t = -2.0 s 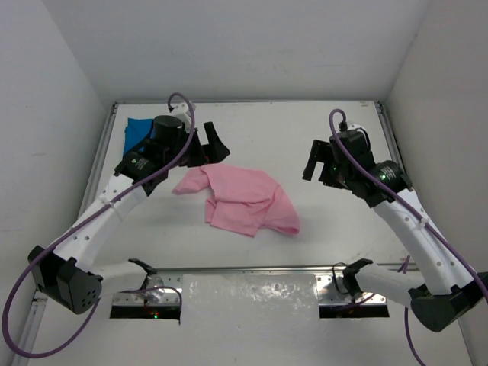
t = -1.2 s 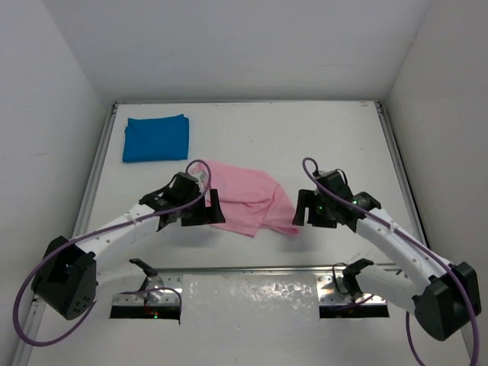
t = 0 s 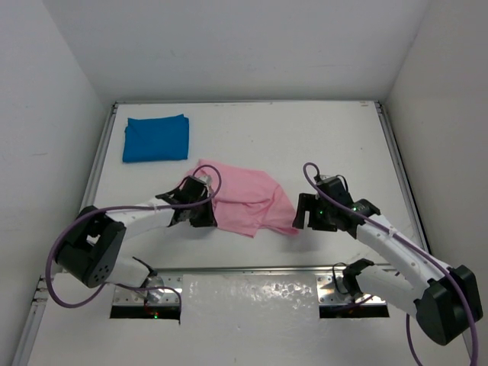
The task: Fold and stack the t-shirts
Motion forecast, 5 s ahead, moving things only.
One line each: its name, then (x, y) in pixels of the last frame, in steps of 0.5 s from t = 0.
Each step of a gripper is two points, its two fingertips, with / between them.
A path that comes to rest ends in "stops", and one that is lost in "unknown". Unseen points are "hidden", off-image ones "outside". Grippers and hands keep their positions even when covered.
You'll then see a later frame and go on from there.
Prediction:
pink t-shirt: (242, 198) (241, 196) (239, 192) (236, 185) (235, 171) (263, 160) (251, 182) (245, 213) (246, 214) (246, 214) (245, 199)
robot's left gripper: (216, 224)/(217, 224) (227, 176)/(228, 176) (235, 148)/(237, 147) (237, 130)/(239, 129) (231, 115)/(233, 114) (184, 90)/(186, 88) (161, 115)/(164, 113) (188, 175)/(190, 174) (197, 165)/(199, 164) (198, 163)/(200, 162) (194, 133)/(196, 132)
robot's right gripper: (294, 224)/(315, 225) (294, 228)/(314, 231) (283, 223)/(301, 225) (270, 219)/(289, 218) (278, 204)/(278, 204) (328, 153)/(329, 153) (326, 158)/(327, 158) (290, 189)/(299, 187) (288, 208)/(295, 205) (285, 214)/(293, 211) (300, 183)/(300, 183)

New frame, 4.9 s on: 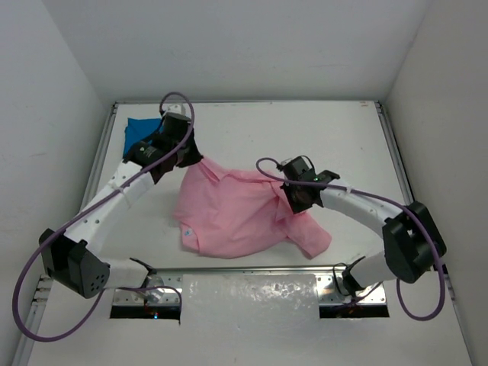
pink t-shirt: (246, 213) (243, 159) (255, 153) (259, 185) (275, 116) (268, 123) (264, 168) (267, 205) (269, 200) stops
robot's left gripper: (197, 155)/(199, 154) (177, 89)/(179, 88) (133, 97)/(135, 95) (180, 95)/(182, 94) (179, 54)/(180, 52) (172, 68)/(174, 67) (185, 208)/(187, 207) (187, 229)/(189, 228) (189, 203)/(191, 202) (194, 203)/(195, 201) (189, 177)/(211, 167)
robot's right gripper: (296, 207)/(296, 207) (336, 126)/(337, 126) (395, 134)/(396, 134) (355, 114)/(355, 114) (366, 72)/(367, 72) (365, 97)/(365, 97) (342, 207)/(343, 208) (350, 231)/(350, 231) (359, 224)/(359, 224) (354, 230)/(354, 230) (352, 203)/(368, 210)

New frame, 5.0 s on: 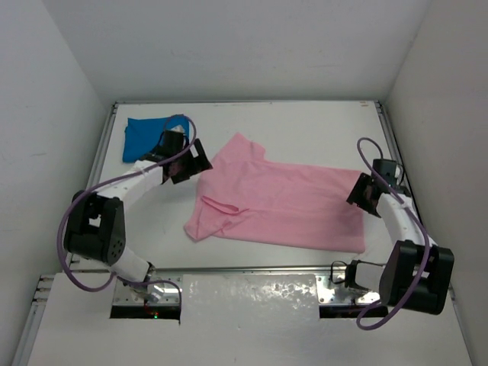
pink t-shirt: (271, 200) (271, 200) (271, 200) (271, 196) (269, 188) stops
robot's left gripper: (189, 177)/(211, 167) (196, 173)/(218, 169) (205, 160)/(222, 158) (215, 157)/(216, 157) (211, 147)/(212, 146) (208, 147)/(211, 146) (189, 137)/(204, 132) (188, 191)/(200, 189) (189, 204)/(202, 201) (190, 209)/(203, 207) (192, 210)/(204, 207)
robot's right gripper: (352, 202)/(368, 210) (347, 192)/(364, 197) (347, 183)/(363, 187) (347, 176)/(361, 180) (346, 154)/(358, 158) (344, 161)/(357, 165) (351, 164)/(365, 171) (346, 218)/(358, 225) (344, 230)/(354, 237) (352, 235)/(352, 235) (355, 232)/(355, 232)

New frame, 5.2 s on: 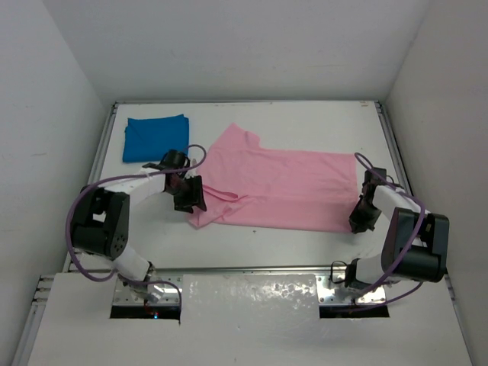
robot's left gripper: (194, 212)/(206, 209) (206, 198)/(208, 198) (206, 193)/(207, 193) (193, 207)/(206, 204) (196, 183)/(209, 182) (209, 174)/(218, 171) (209, 187)/(217, 184) (211, 186)/(217, 183) (214, 185)/(216, 184) (222, 164)/(225, 163) (208, 164)/(223, 159)

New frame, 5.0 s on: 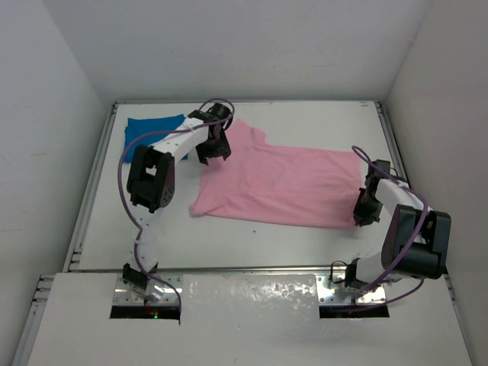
robot's left gripper: (207, 164)/(223, 159) (182, 195)/(194, 192) (193, 202)/(201, 200) (195, 208)/(200, 207) (197, 208)/(199, 208) (188, 207)/(205, 203) (200, 164)/(219, 161) (203, 141)/(221, 140) (212, 136)/(229, 135) (219, 136)/(232, 134) (229, 133)/(230, 132)
robot's right gripper: (358, 224)/(360, 225) (352, 219)/(366, 225) (351, 223)/(363, 230) (352, 223)/(364, 229) (361, 226)/(361, 226) (363, 223)/(363, 223) (358, 204)/(370, 210) (357, 160)/(369, 166) (360, 149)/(371, 154) (359, 152)/(369, 156) (360, 152)/(361, 153)

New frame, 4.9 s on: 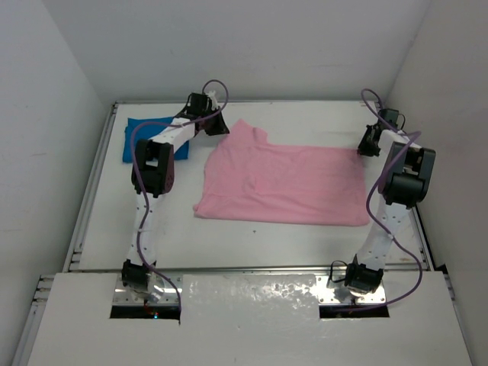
pink t-shirt: (278, 180) (278, 180) (278, 179) (278, 179) (278, 179) (278, 179) (278, 181) (279, 187) (279, 192) stops
robot's left gripper: (228, 132)/(230, 132) (230, 133)/(232, 132) (219, 122)/(228, 121) (223, 130)/(231, 129) (230, 132)/(234, 131) (231, 132)/(232, 131) (225, 125)/(227, 125) (219, 138)/(220, 138) (214, 153)/(215, 153) (211, 168)/(213, 168) (204, 167)/(211, 168)
robot's right gripper: (360, 152)/(361, 153) (358, 151)/(358, 151) (358, 152)/(358, 152) (358, 153)/(359, 153) (358, 154)/(359, 155) (361, 152)/(361, 152) (361, 156)/(362, 157) (365, 164)/(366, 164) (364, 177)/(364, 177) (363, 181)/(364, 181) (361, 181)/(367, 183)

